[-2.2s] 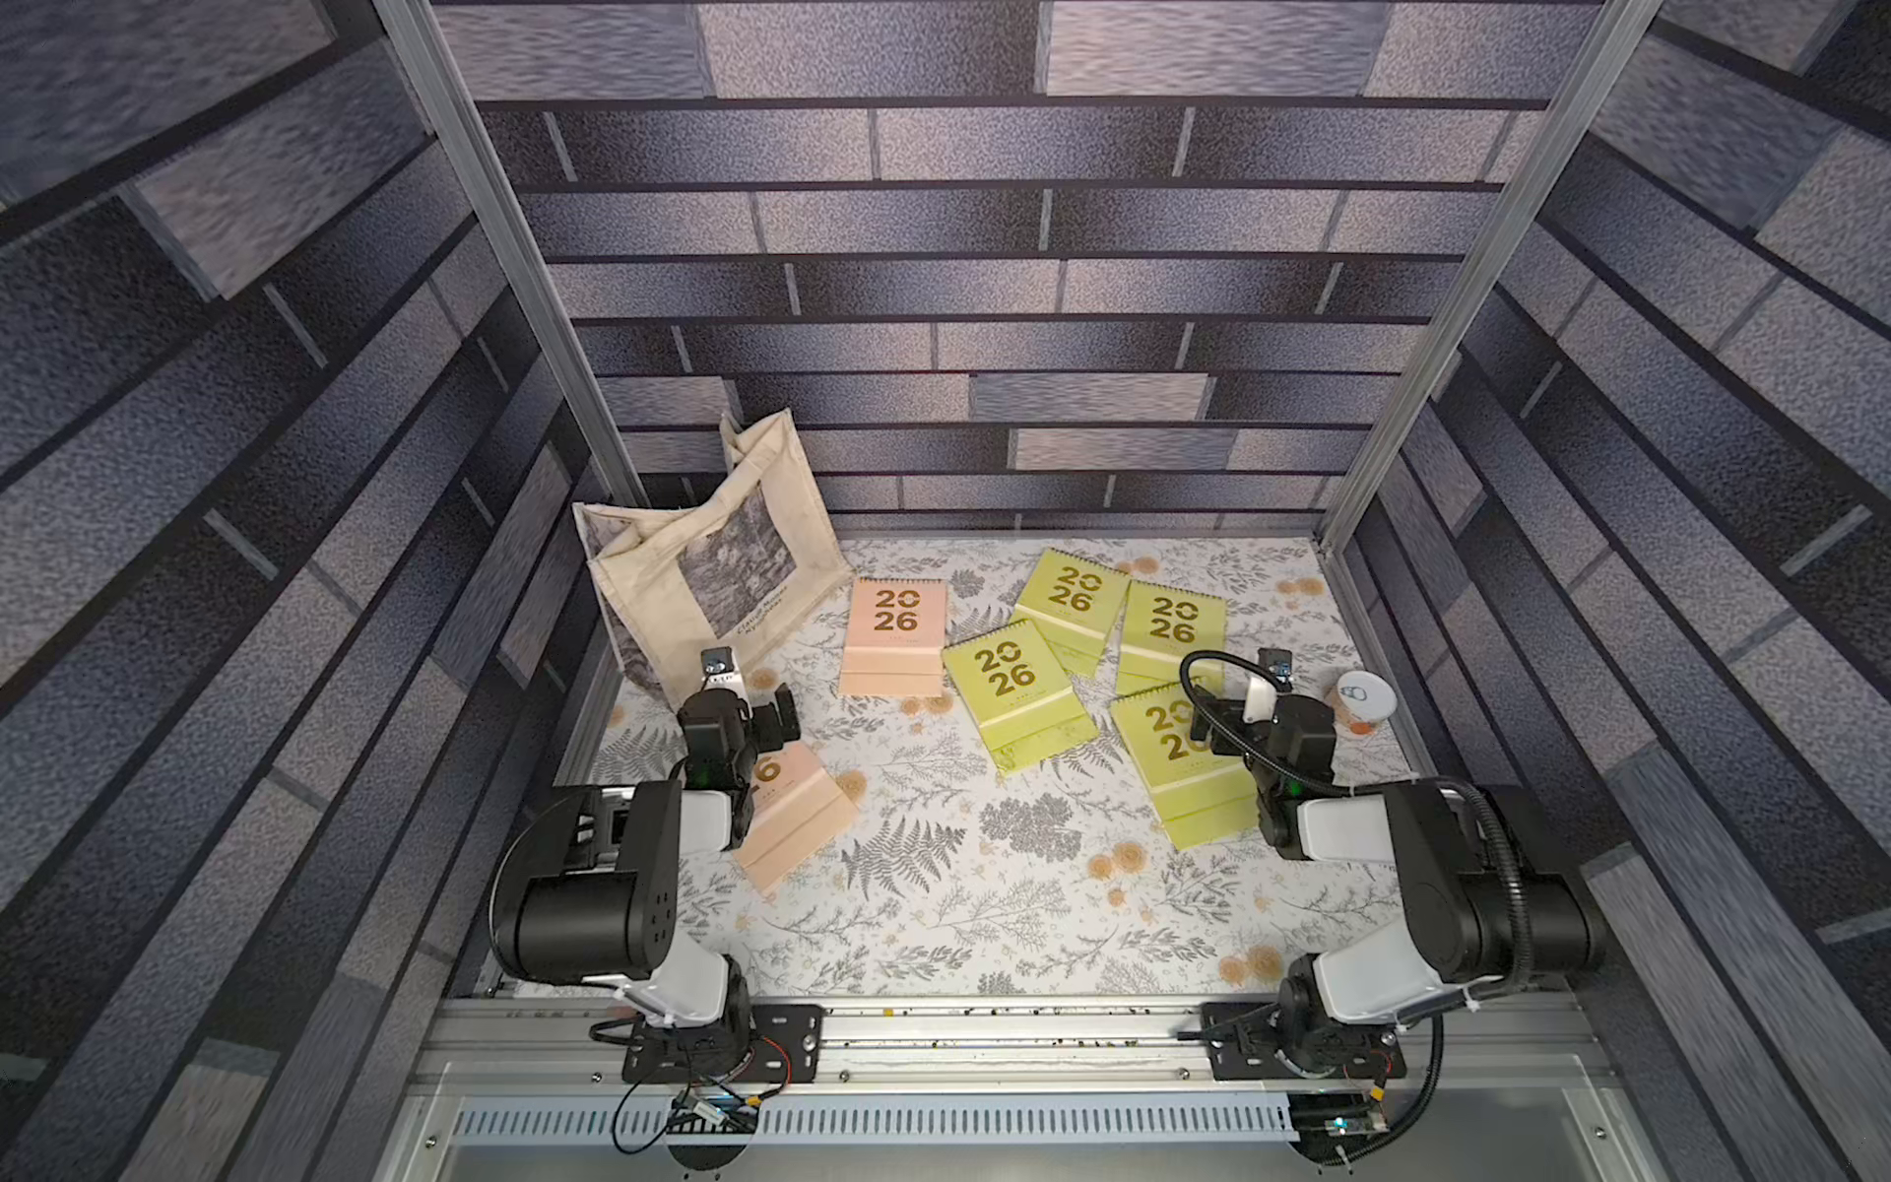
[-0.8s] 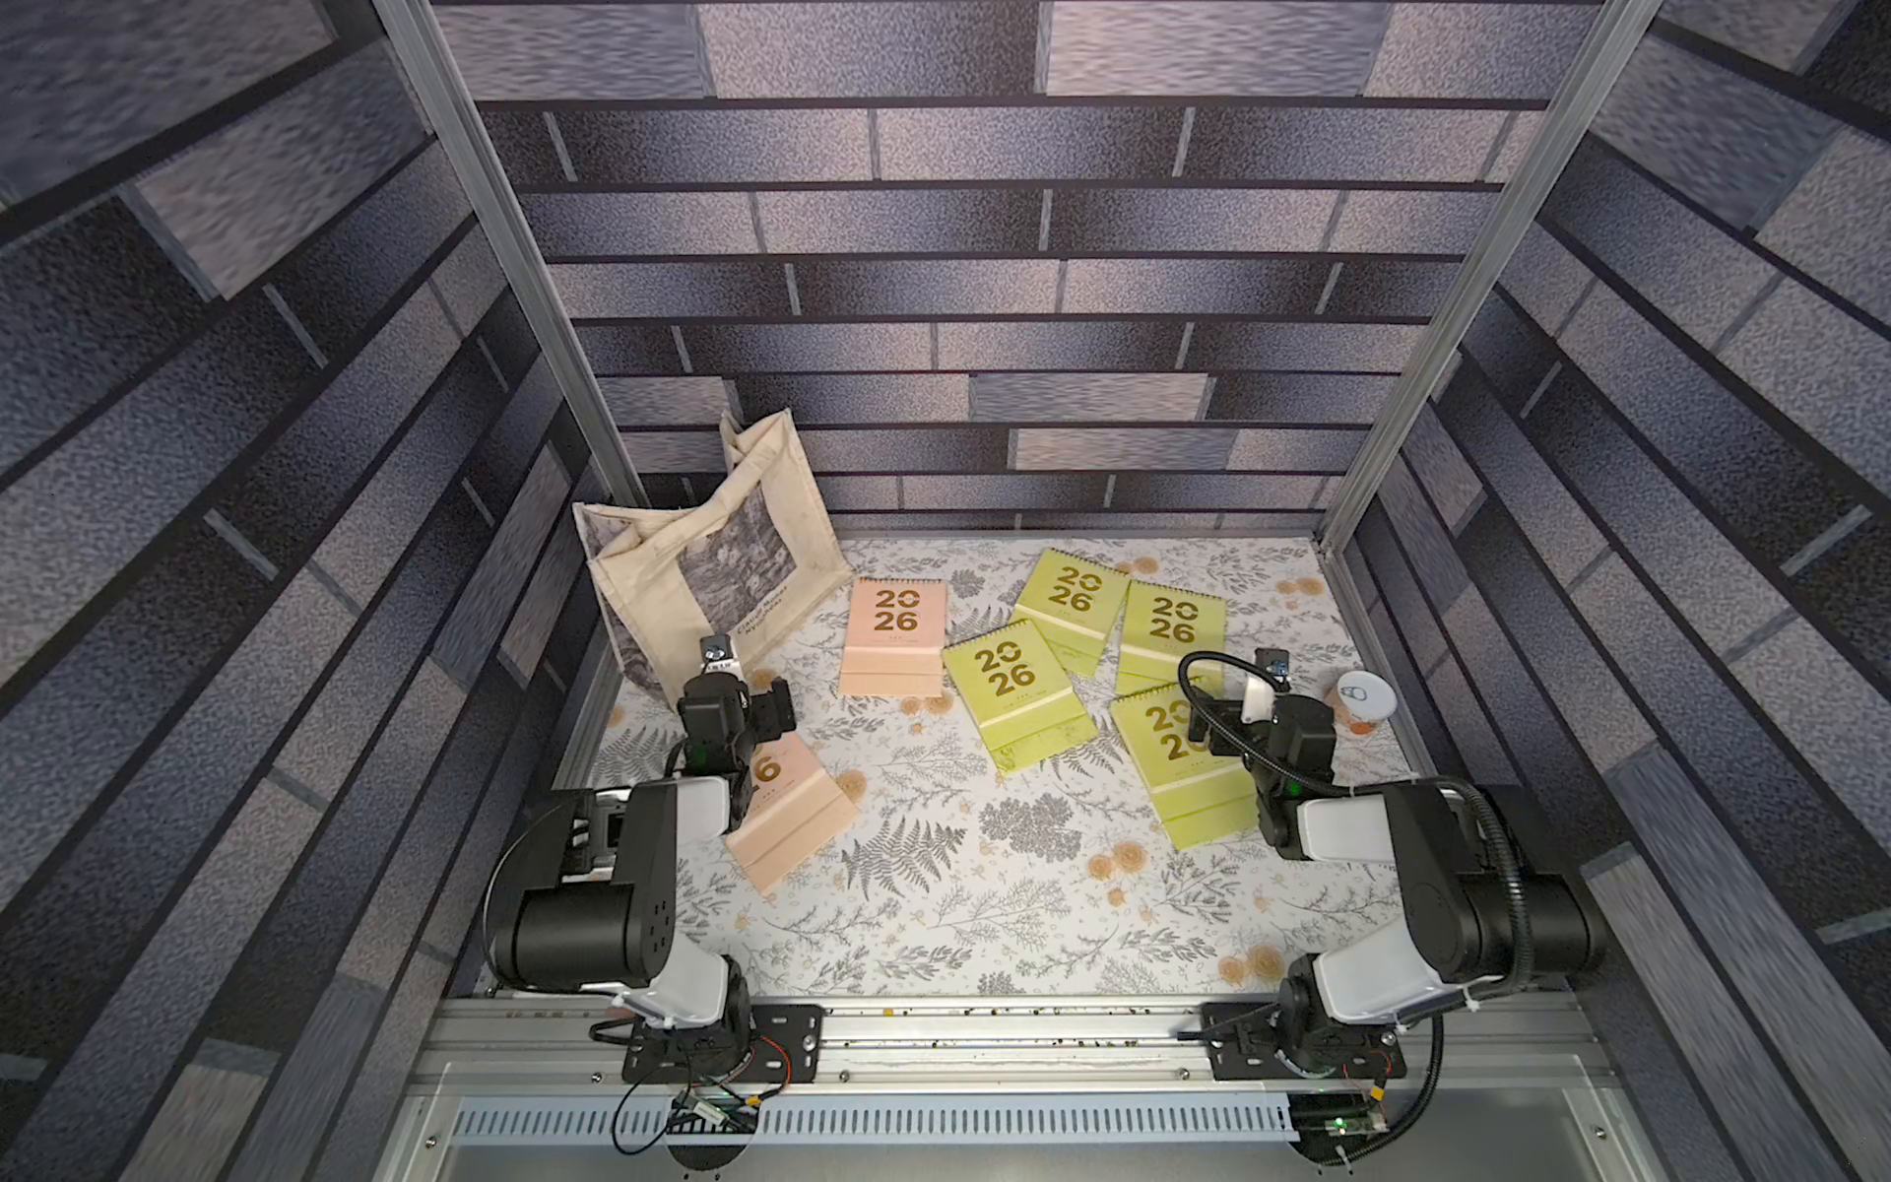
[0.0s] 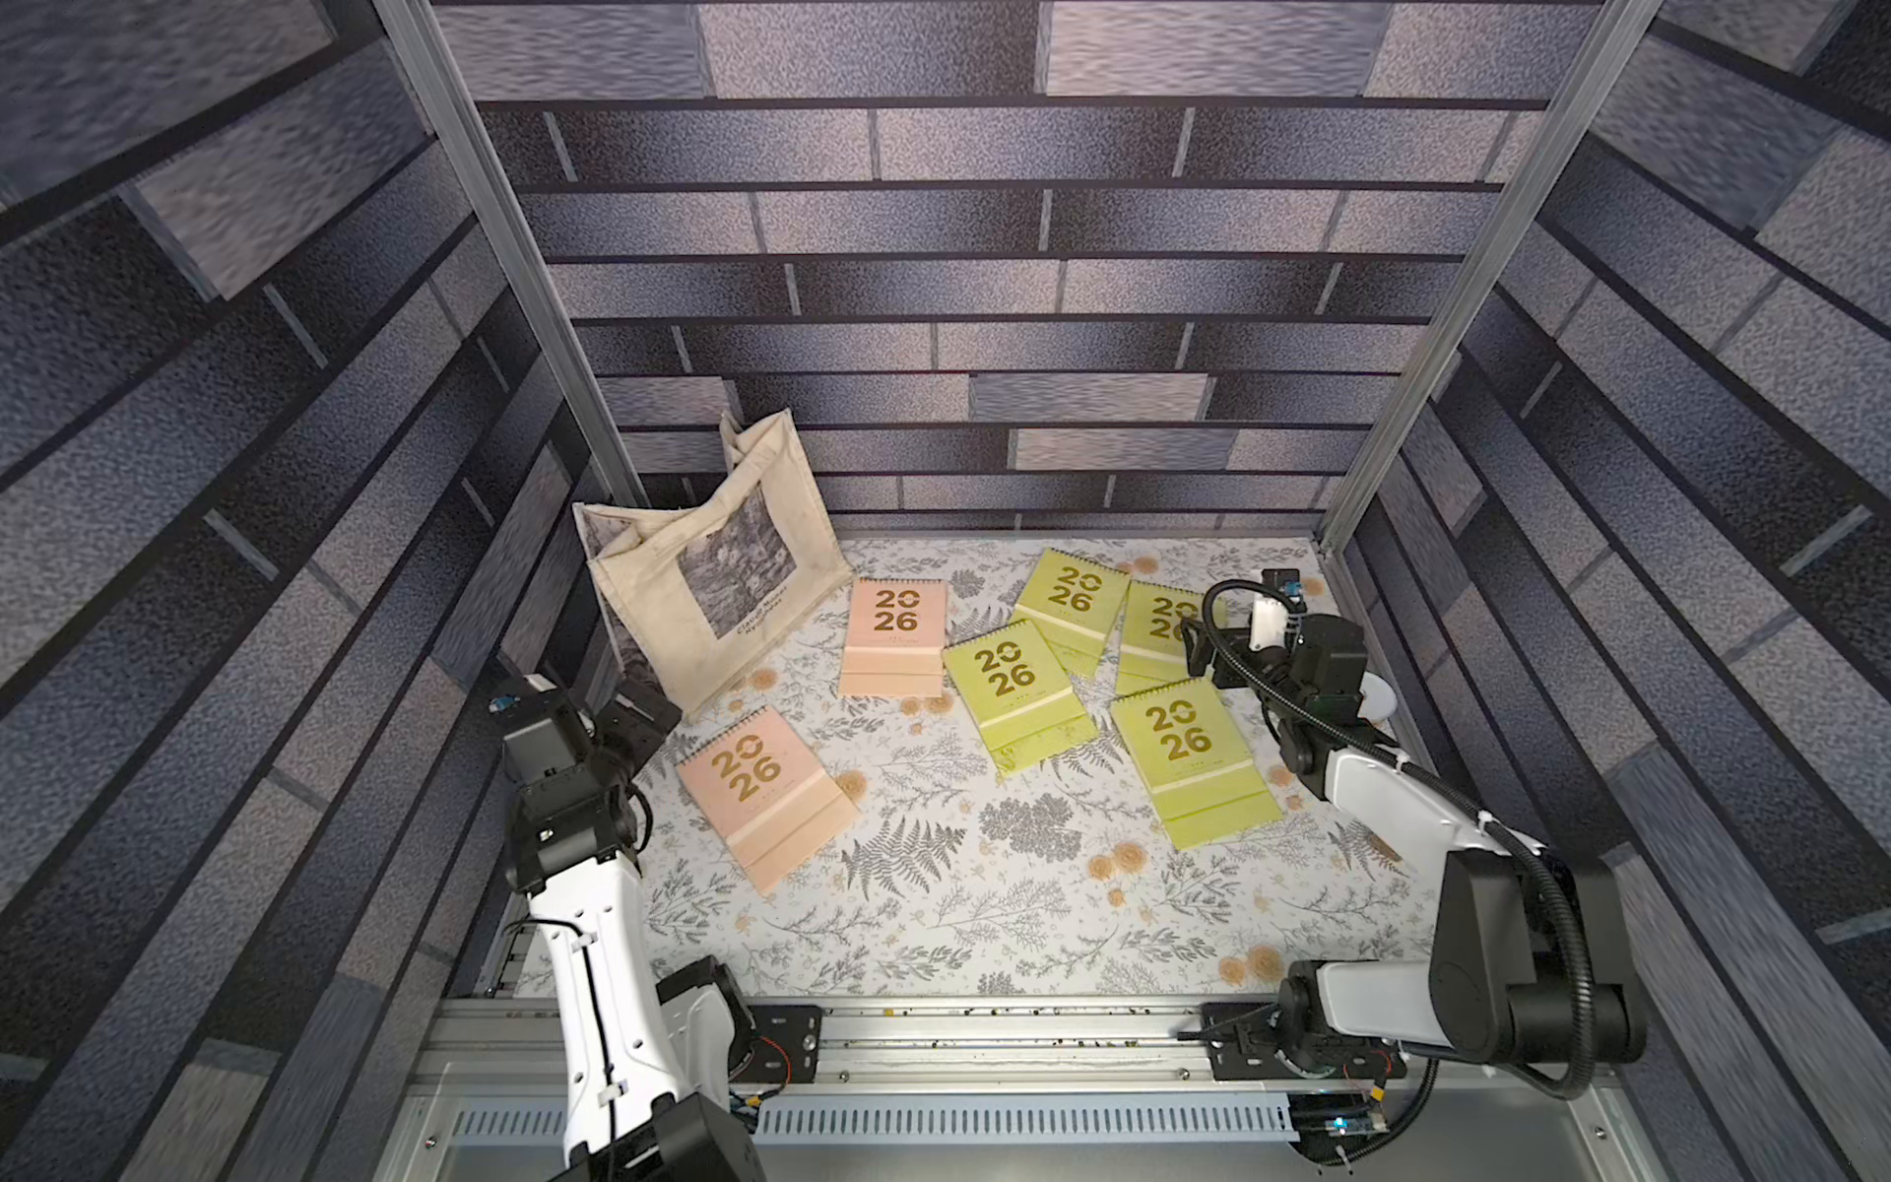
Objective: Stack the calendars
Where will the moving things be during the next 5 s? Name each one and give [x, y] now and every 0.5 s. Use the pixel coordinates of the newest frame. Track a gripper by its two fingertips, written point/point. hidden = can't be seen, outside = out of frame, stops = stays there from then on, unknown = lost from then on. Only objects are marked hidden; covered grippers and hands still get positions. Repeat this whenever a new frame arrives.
pink 2026 calendar: [765, 795] [765, 795] [765, 795] [765, 795] [765, 795] [768, 795] [773, 790] [776, 781] [779, 772] [780, 756] [780, 736]
robot's left gripper: [606, 750]/[658, 688] [666, 788]/[694, 717] [694, 832]/[726, 759] [684, 855]/[720, 784] [696, 828]/[733, 762] [702, 816]/[738, 753] [712, 807]/[745, 747] [709, 781]/[740, 725] [709, 765]/[740, 711] [716, 730]/[744, 680] [756, 718]/[783, 673]
robot's right gripper: [1182, 621]/[1246, 618] [1066, 585]/[1099, 580] [920, 624]/[946, 619] [851, 679]/[875, 676] [828, 708]/[854, 705] [808, 742]/[836, 739] stops

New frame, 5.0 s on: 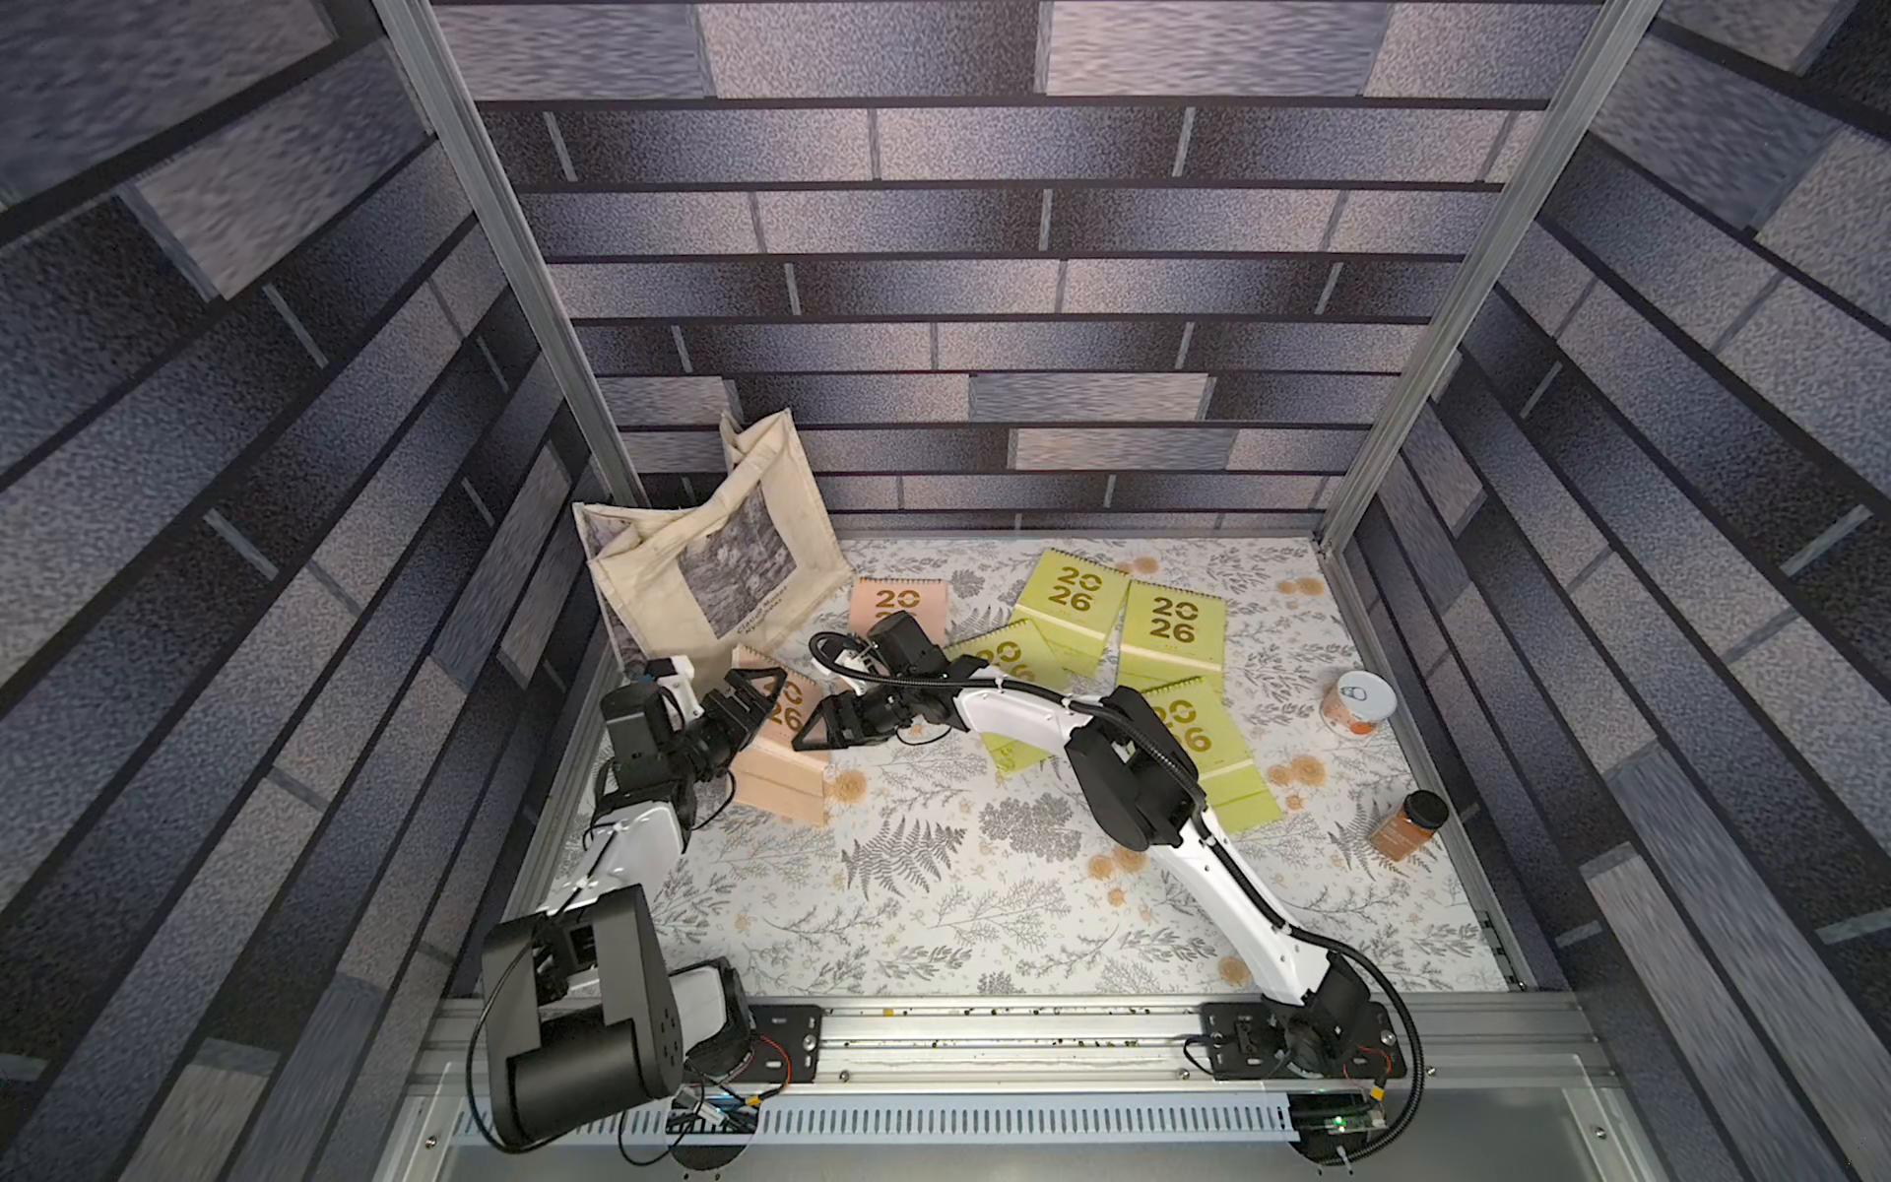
pink 2026 calendar: [780, 736] [786, 745] [786, 754] [798, 750] [807, 744] [809, 741] [843, 694] [924, 623] [977, 618] [989, 619] [1000, 620]
robot's left gripper: [757, 718]/[783, 674] [775, 745]/[796, 702] [768, 751]/[786, 709] [773, 750]/[785, 721] [776, 748]/[782, 734] [780, 751]/[783, 744] [778, 711]/[782, 706] [888, 612]/[890, 612] [929, 605]/[930, 606] [945, 607]/[945, 609] [948, 601]/[949, 602]
robot's right gripper: [795, 747]/[823, 744] [807, 741]/[833, 738] [816, 733]/[842, 732] [818, 732]/[844, 730] [831, 718]/[857, 718] [840, 716]/[866, 716] [932, 643]/[958, 647] [1027, 608]/[1044, 610] [1047, 615]/[1054, 601] [1050, 589]/[1046, 577] [1050, 591]/[1048, 587]

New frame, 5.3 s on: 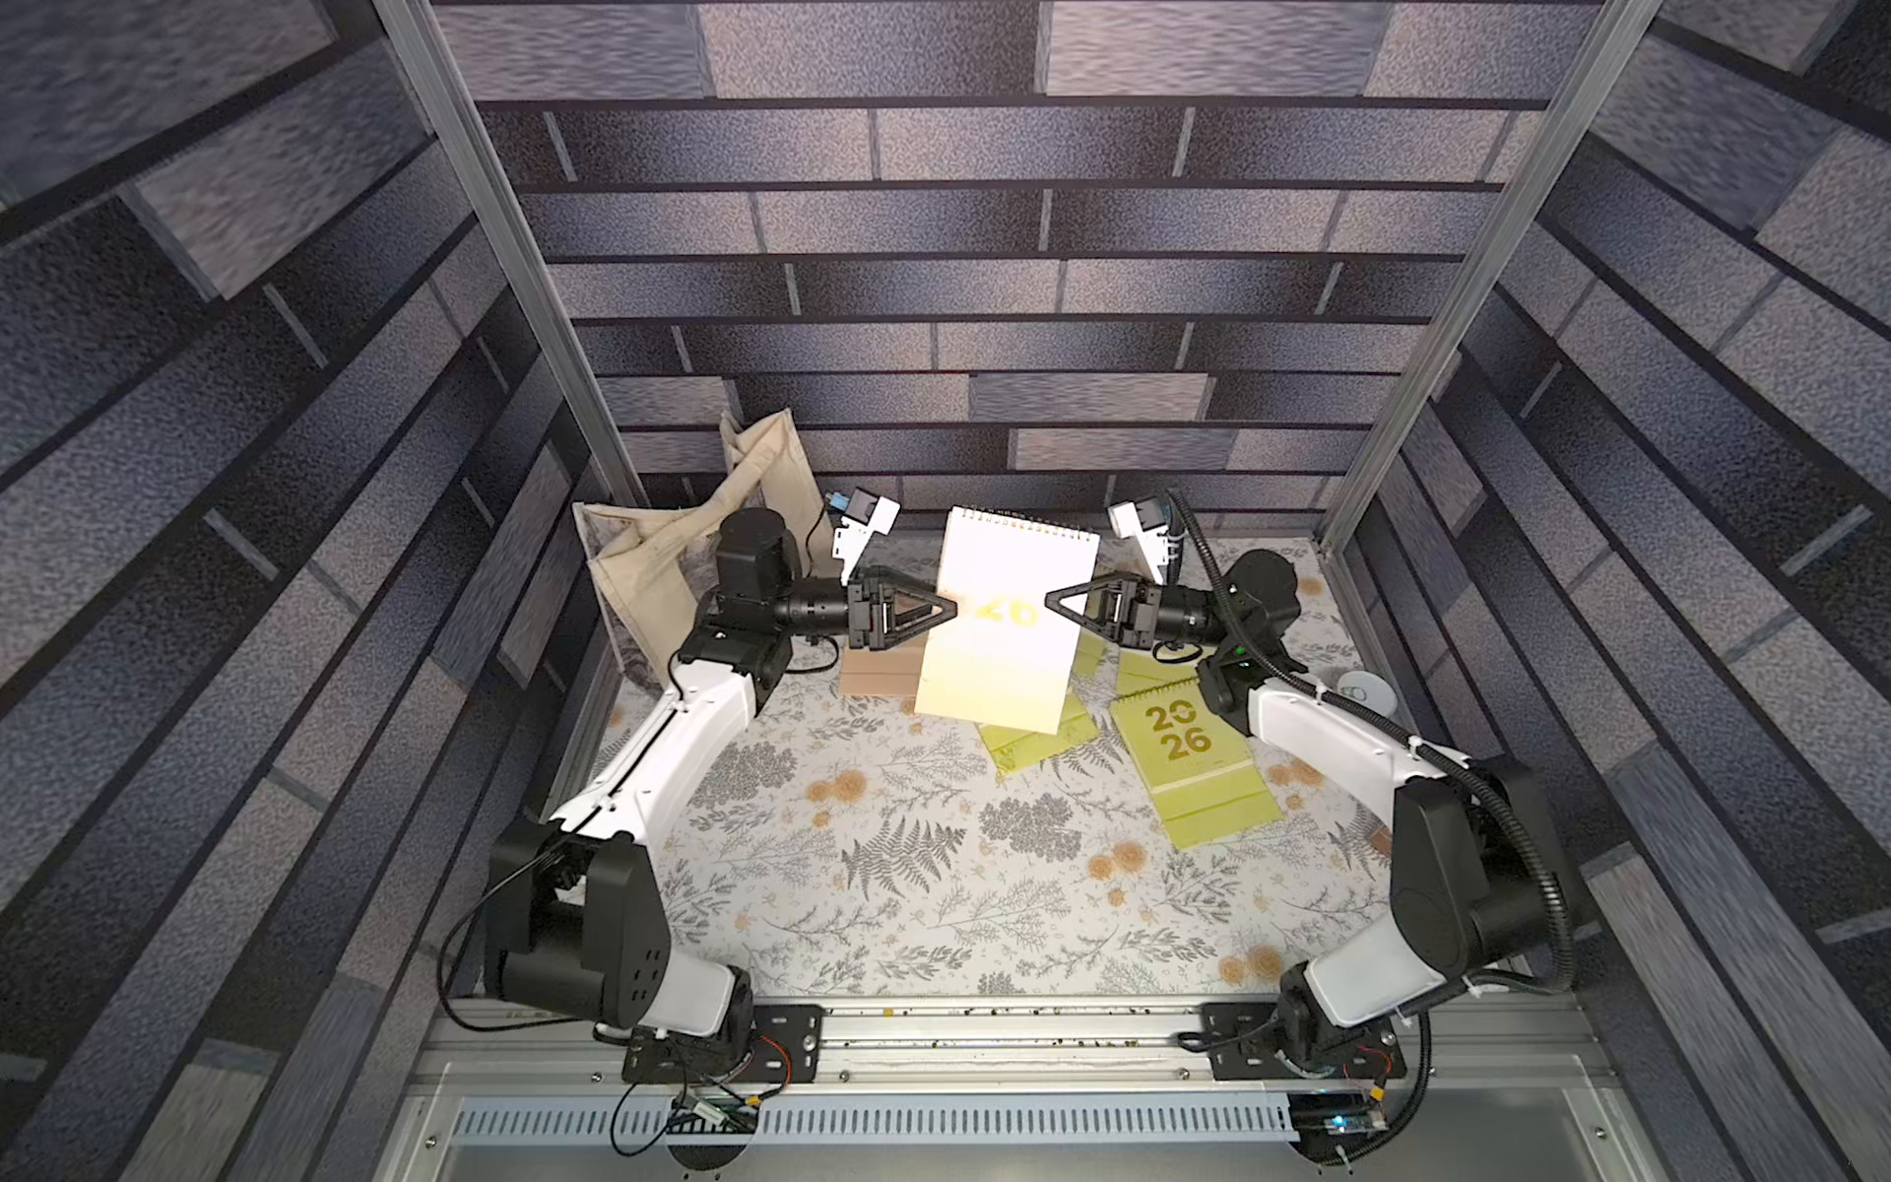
pink 2026 calendar: [1008, 621] [1000, 638] [996, 651] [995, 656] [994, 656] [995, 661] [996, 665] [989, 684] [994, 748] [974, 804] [940, 836]
robot's left gripper: [950, 598]/[955, 609] [953, 603]/[958, 615] [957, 606]/[960, 610] [957, 612]/[958, 613] [953, 610]/[954, 611] [955, 613]/[956, 615] [954, 619]/[954, 621] [949, 612]/[955, 621] [897, 607]/[914, 608] [895, 622]/[912, 622] [880, 624]/[899, 624]
robot's right gripper: [1048, 597]/[1047, 596] [1043, 608]/[1041, 607] [1032, 621]/[1031, 620] [1044, 617]/[1035, 611] [1046, 634]/[1039, 627] [1037, 634]/[1033, 630] [1035, 634]/[1033, 631] [1028, 641]/[1027, 640] [1027, 708]/[1028, 709] [1000, 770]/[1003, 772] [966, 797]/[969, 799]

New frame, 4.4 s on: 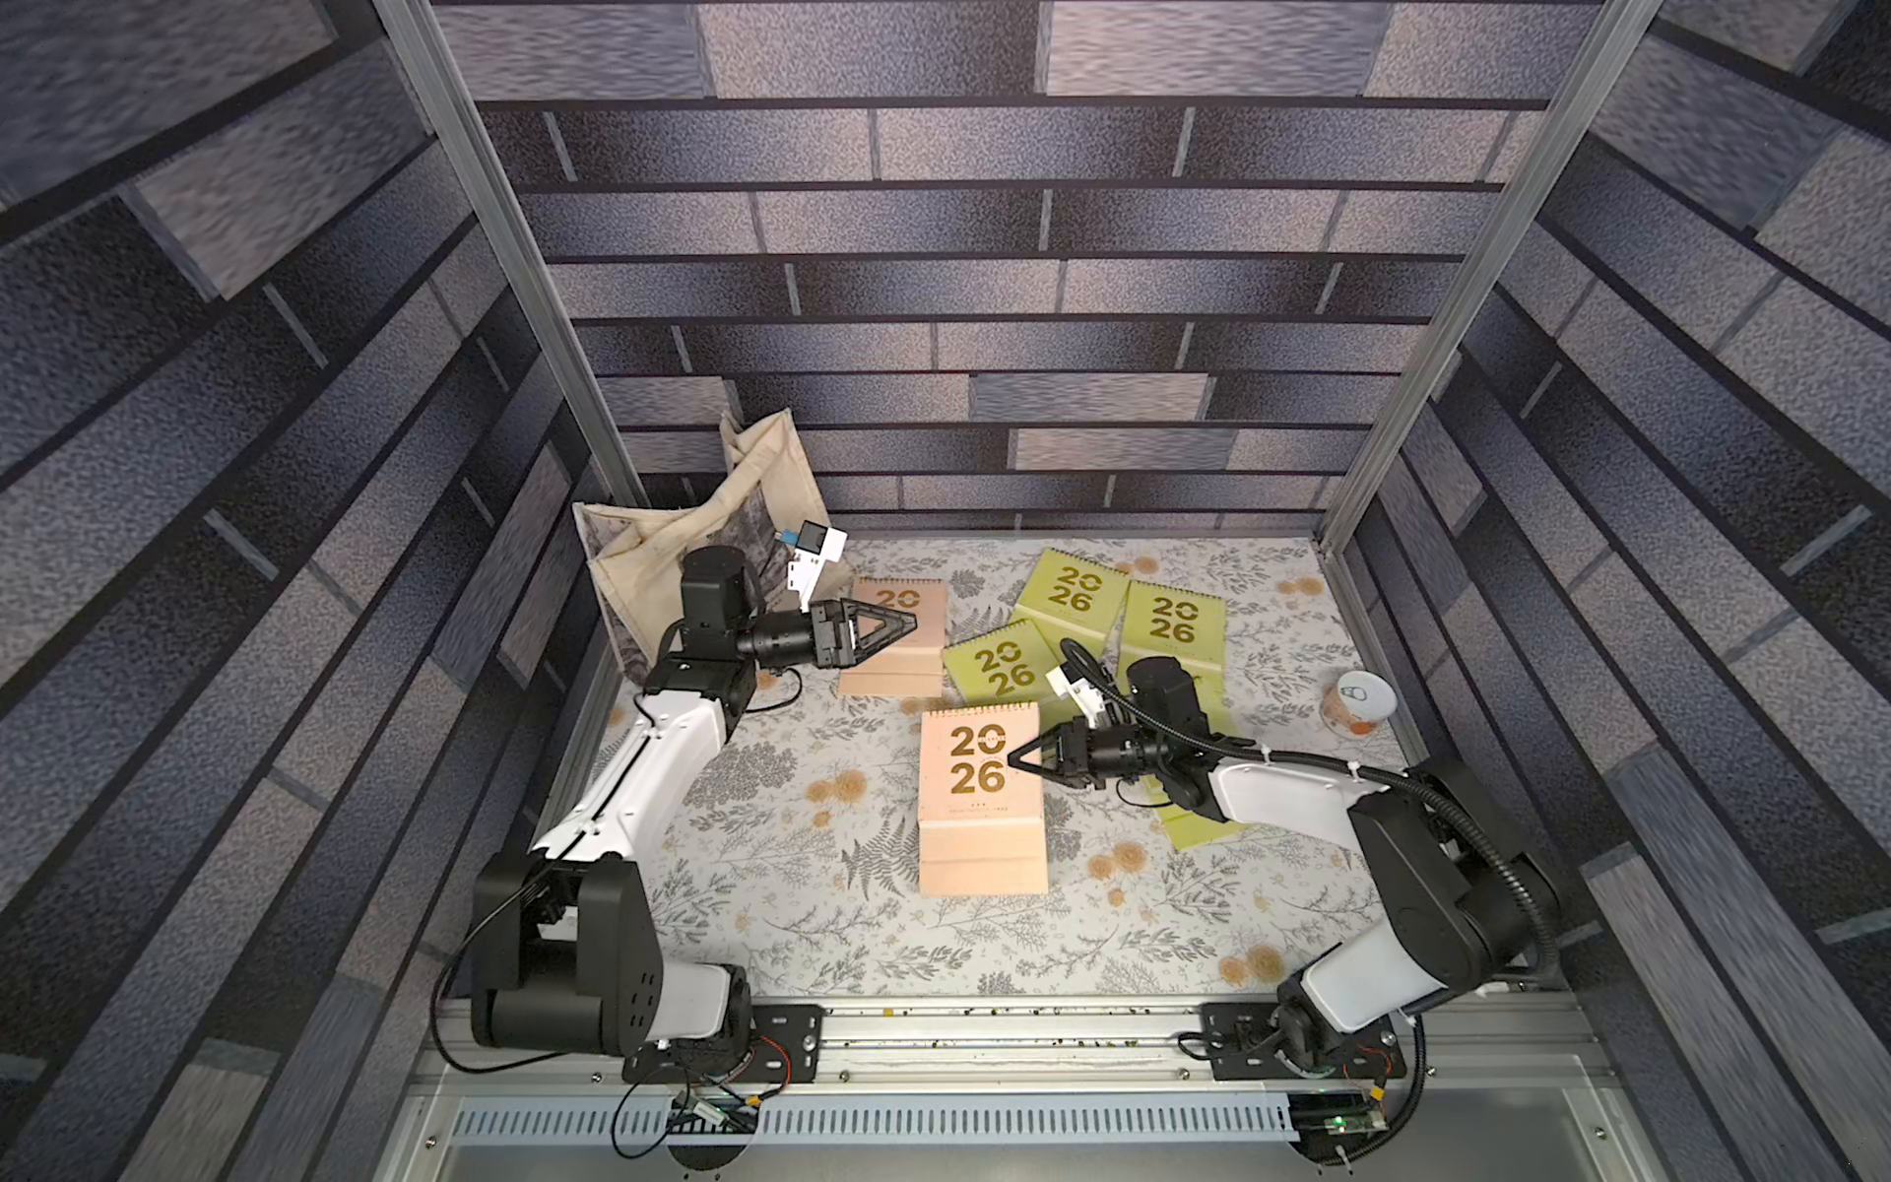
pink 2026 calendar: [981, 798] [947, 830] [934, 839] stops
robot's left gripper: [895, 621]/[913, 621] [881, 621]/[900, 622] [881, 628]/[899, 625] [881, 629]/[899, 626] [882, 630]/[901, 627] [877, 631]/[900, 623] [878, 655]/[918, 624] [903, 672]/[945, 633] [941, 693]/[986, 658] [953, 698]/[999, 664] [963, 694]/[1008, 661]
robot's right gripper: [1008, 761]/[1011, 763] [971, 797]/[974, 799] [959, 798]/[963, 801] [968, 808]/[982, 815] [966, 807]/[991, 816] [987, 797]/[1025, 805] [1056, 636]/[1098, 645] [1061, 603]/[1098, 608] [1055, 624]/[1090, 629] [1051, 638]/[1084, 644] [1043, 658]/[1074, 664]

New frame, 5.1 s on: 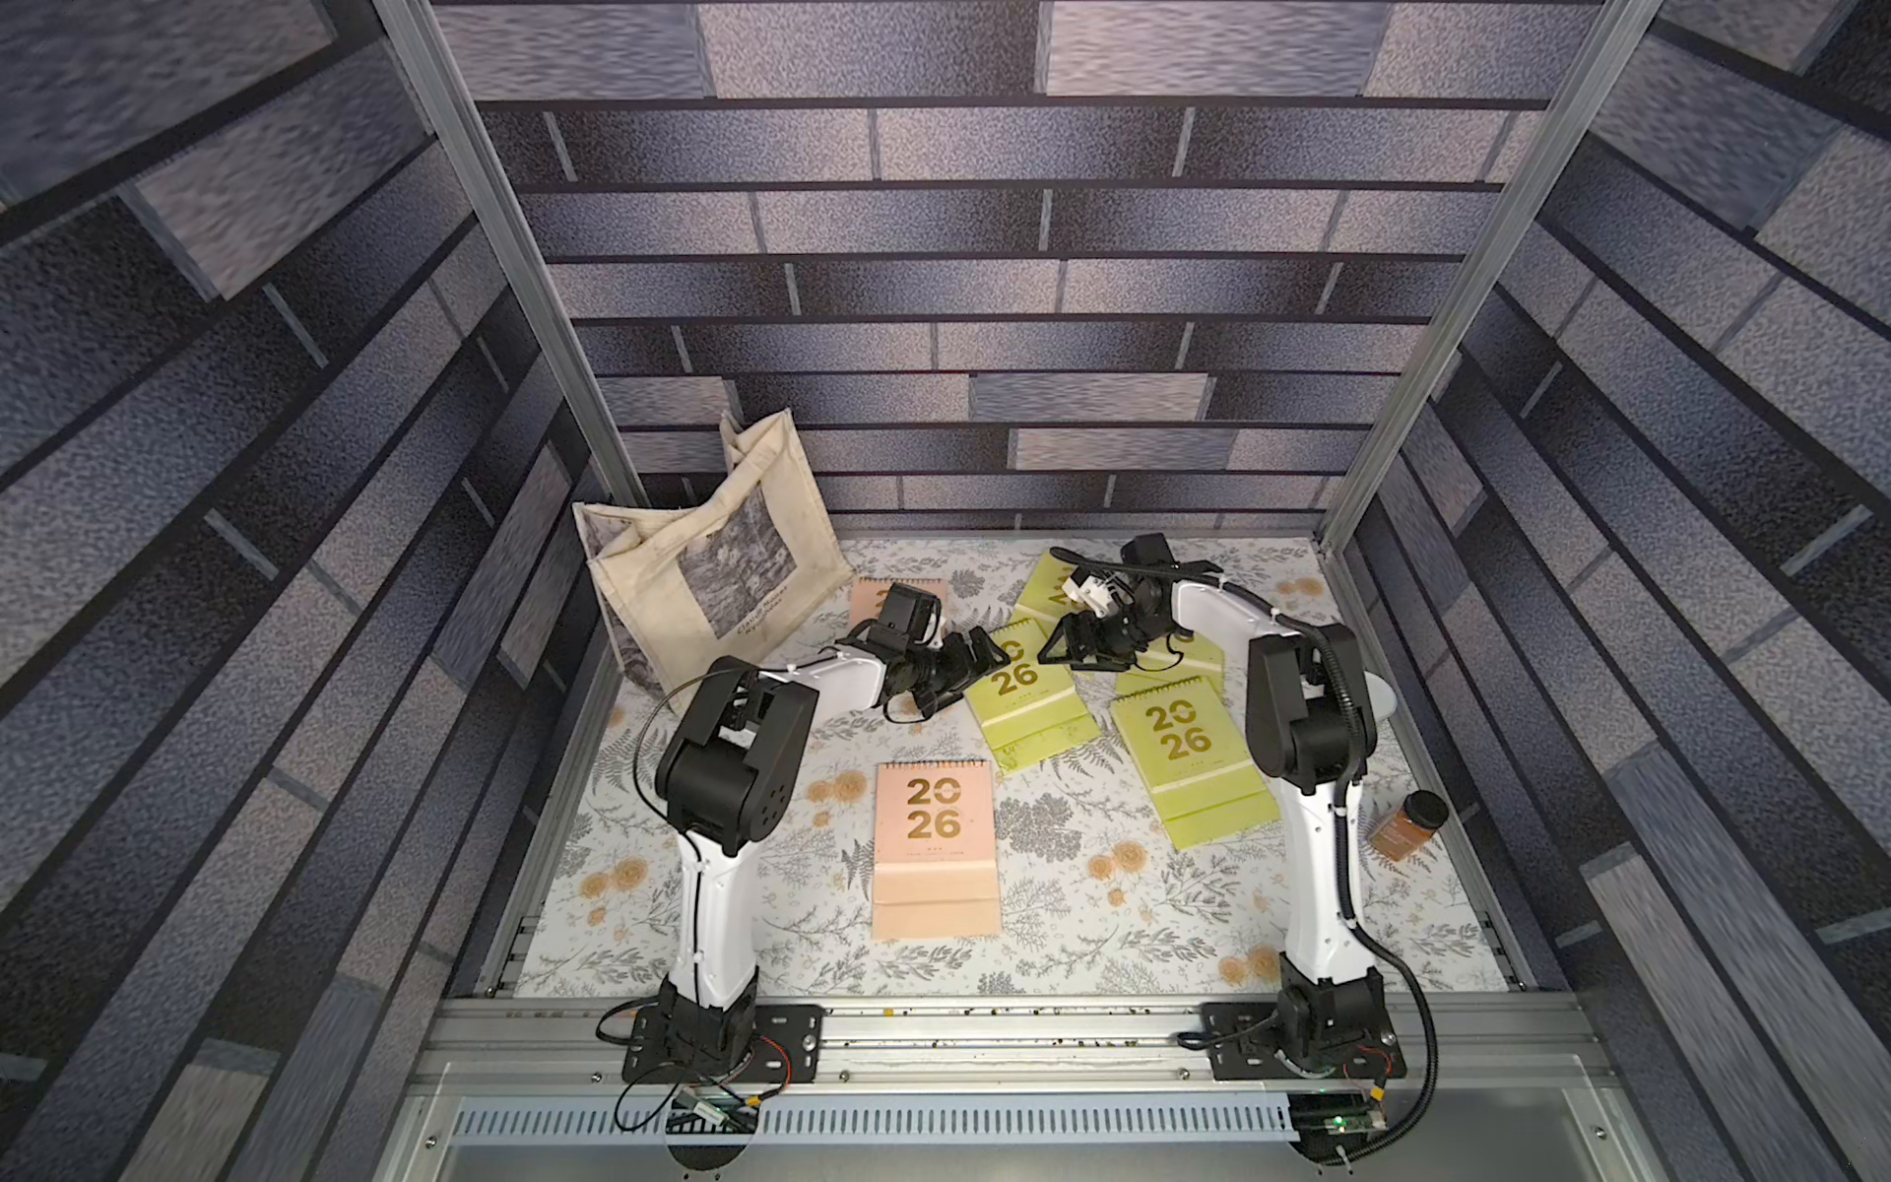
green 2026 calendar: [1022, 694] [1019, 691] [1016, 686] [983, 651] [950, 617] [942, 621] [951, 636] [954, 637] [949, 650] stops
robot's left gripper: [963, 694]/[1008, 661] [968, 685]/[1008, 653] [982, 678]/[997, 665] [981, 656]/[985, 652] [921, 569]/[924, 569] [908, 607]/[909, 608] stops
robot's right gripper: [1040, 660]/[1071, 667] [1031, 665]/[1060, 673] [1026, 664]/[1053, 672] [1038, 655]/[1066, 664] [1079, 587]/[1096, 589] [1019, 607]/[1025, 589] [998, 603]/[1002, 590] [986, 605]/[985, 602] [979, 621]/[978, 620] stops

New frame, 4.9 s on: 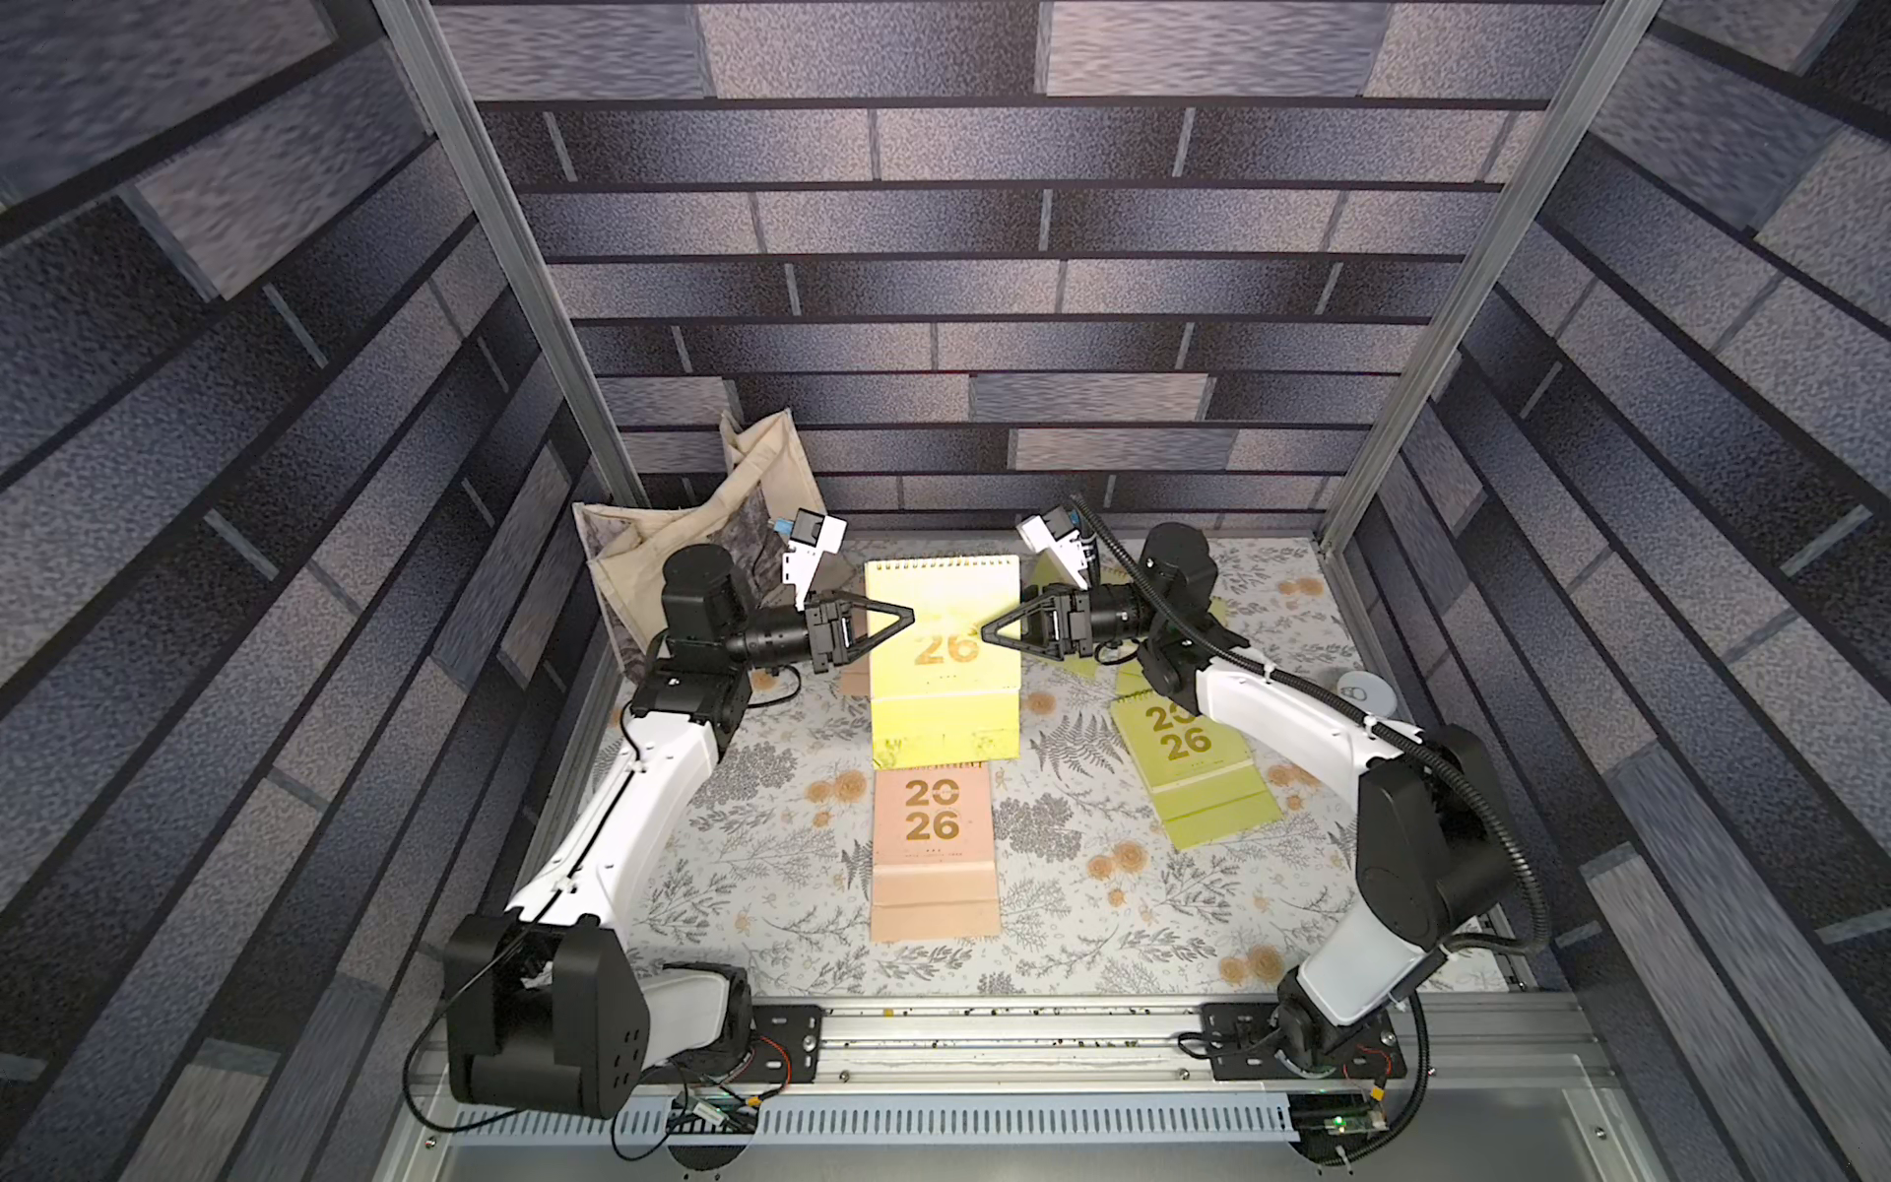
green 2026 calendar: [945, 659] [945, 662] [951, 718] [938, 797] [941, 831] stops
robot's left gripper: [910, 613]/[911, 615] [909, 615]/[911, 617] [858, 596]/[876, 597] [829, 612]/[859, 600] [822, 626]/[853, 610] [823, 625]/[853, 609] [823, 625]/[853, 609] [824, 624]/[853, 608] [824, 624]/[853, 607] [823, 627]/[852, 609] [789, 629]/[835, 595]
robot's right gripper: [983, 632]/[975, 625] [977, 631]/[976, 630] [982, 681]/[982, 681] [960, 767]/[962, 769] [964, 795]/[967, 798] [952, 795]/[955, 797] [955, 803]/[965, 811] [956, 798]/[972, 806] [961, 796]/[984, 804] [976, 793]/[1008, 798] [983, 678]/[1026, 684]

